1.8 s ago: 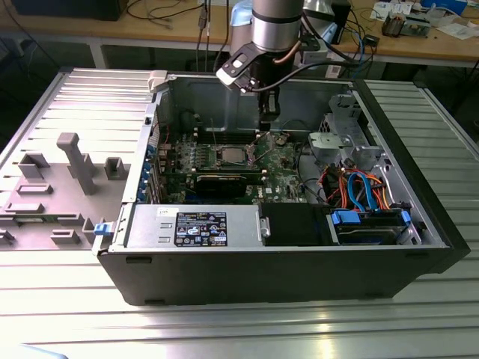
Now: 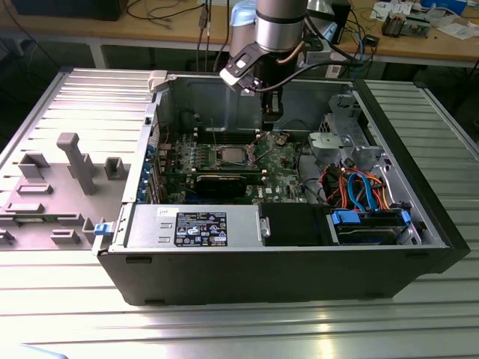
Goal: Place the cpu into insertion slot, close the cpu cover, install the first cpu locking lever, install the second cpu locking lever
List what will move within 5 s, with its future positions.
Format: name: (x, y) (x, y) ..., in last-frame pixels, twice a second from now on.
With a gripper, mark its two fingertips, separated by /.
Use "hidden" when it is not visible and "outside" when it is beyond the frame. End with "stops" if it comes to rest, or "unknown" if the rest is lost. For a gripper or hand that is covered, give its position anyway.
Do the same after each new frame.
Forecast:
gripper: (266, 130)/(266, 130) (267, 130)/(266, 130) (269, 130)/(269, 130) (269, 130)/(269, 129) (269, 130)/(269, 129) (269, 130)/(269, 129) (274, 130)/(274, 130) (279, 132)/(279, 132) (282, 136)/(282, 136) stops

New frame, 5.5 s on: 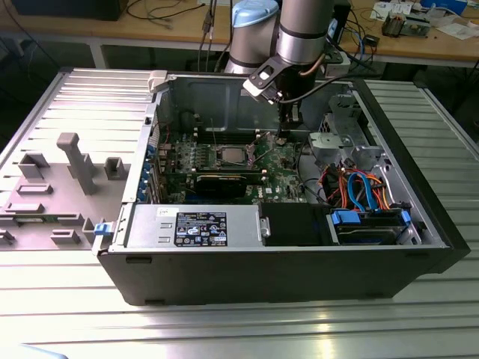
gripper: (282, 137)/(282, 137) (283, 139)/(283, 139) (279, 140)/(279, 140) (278, 140)/(278, 140) (277, 140)/(277, 140) (277, 140)/(277, 140) (276, 140)/(276, 140) (273, 140)/(273, 140) stops

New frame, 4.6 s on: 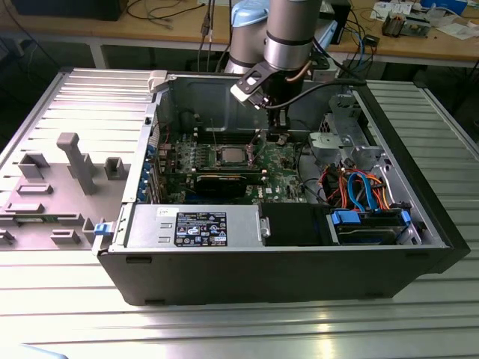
metal CPU socket cover: (256, 145) (255, 145) (255, 145) (254, 144) (254, 144) (254, 144) (254, 144) (253, 144) (251, 144) (249, 144) (239, 150)
gripper: (272, 140)/(272, 140) (271, 140)/(271, 140) (270, 140)/(270, 140) (270, 140)/(270, 140) (270, 140)/(270, 140) (270, 140)/(270, 140) (269, 140)/(269, 140) (267, 140)/(267, 140) (263, 140)/(263, 140) (259, 140)/(259, 140) (256, 140)/(256, 140)

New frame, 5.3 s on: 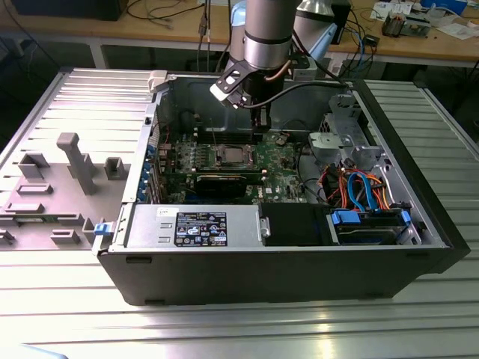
gripper: (256, 140)/(256, 140) (256, 140)/(256, 140) (255, 140)/(255, 140) (255, 140)/(255, 140) (254, 140)/(254, 140) (254, 140)/(254, 140) (252, 141)/(252, 141) (247, 143)/(247, 143) stops

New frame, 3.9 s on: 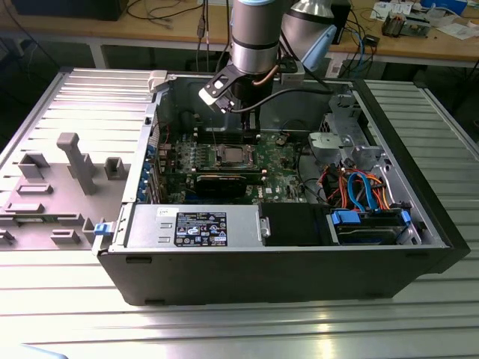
gripper: (247, 143)/(247, 143) (247, 143)/(247, 143) (246, 143)/(246, 143) (241, 144)/(241, 144) (231, 147)/(231, 147) (230, 148)/(230, 148) (230, 148)/(230, 148) (230, 149)/(230, 148) (228, 152)/(228, 152) stops

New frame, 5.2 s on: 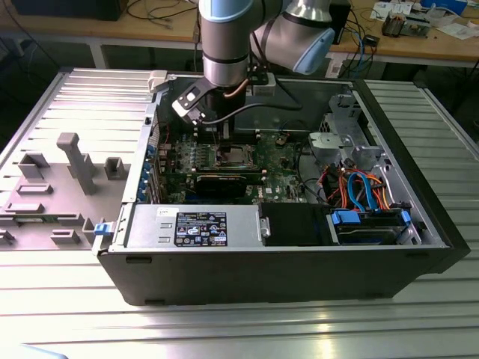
gripper: (225, 151)/(225, 151) (223, 153)/(223, 153) (223, 154)/(223, 154) (224, 151)/(224, 151) (230, 152)/(230, 151) (234, 152)/(234, 151) (234, 152)/(234, 151) (234, 152)/(234, 151) (234, 151)/(234, 151) (235, 148)/(235, 148) (235, 146)/(235, 145)

